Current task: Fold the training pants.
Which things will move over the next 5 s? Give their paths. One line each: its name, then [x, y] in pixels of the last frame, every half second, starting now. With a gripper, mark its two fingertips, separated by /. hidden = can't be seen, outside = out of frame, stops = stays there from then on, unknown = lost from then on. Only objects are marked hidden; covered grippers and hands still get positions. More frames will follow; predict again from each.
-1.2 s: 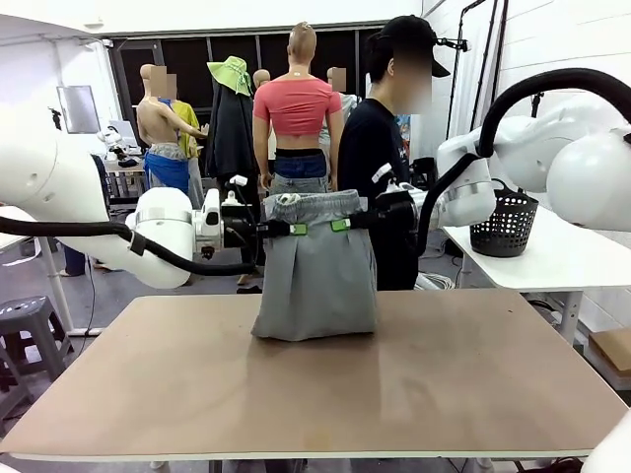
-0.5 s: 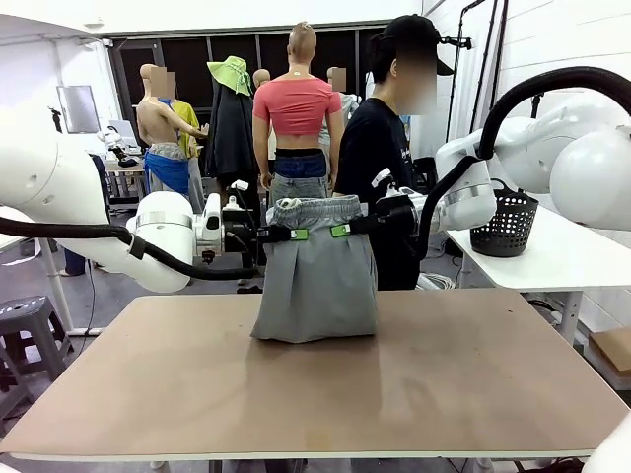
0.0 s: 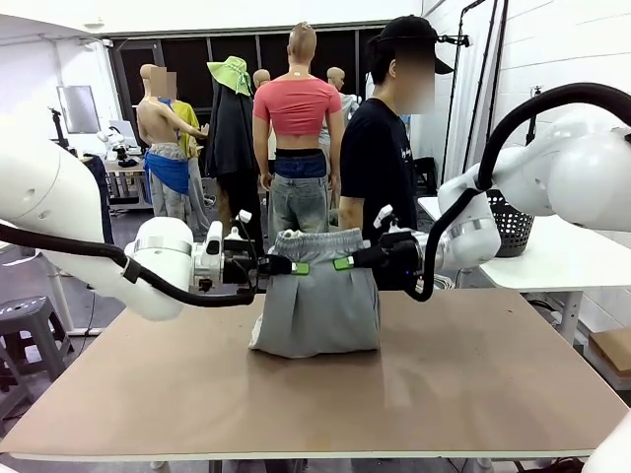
gray training pants: [317, 295] [317, 312] [317, 315] [317, 313] [317, 312] [317, 318] stops
robot's left gripper: [309, 269]/[308, 269] [310, 297]/[309, 298] [308, 290]/[307, 291] [309, 290]/[308, 291] [309, 286]/[308, 287] [309, 294]/[308, 296] [310, 295]/[309, 296] [310, 292]/[309, 293] [312, 289]/[310, 290] [313, 293]/[312, 294] [314, 297]/[313, 299]
robot's right gripper: [333, 266]/[334, 265] [334, 290]/[335, 288] [330, 288]/[331, 286] [331, 288]/[331, 286] [329, 283]/[329, 281] [328, 290]/[328, 288] [328, 291]/[327, 289] [327, 288]/[327, 286] [327, 283]/[327, 281] [328, 287]/[328, 284] [329, 291]/[329, 289]

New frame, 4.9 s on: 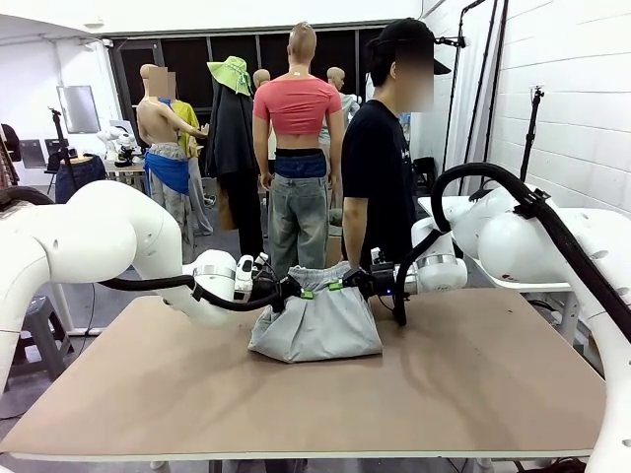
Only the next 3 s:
robot's left gripper: [314, 297]/[313, 299] [314, 299]/[313, 300] [312, 301]/[311, 304] [298, 292]/[292, 305] [274, 275]/[261, 297] stops
robot's right gripper: [329, 290]/[329, 288] [329, 292]/[329, 290] [331, 297]/[330, 293] [345, 301]/[339, 285] [366, 297]/[353, 274] stops

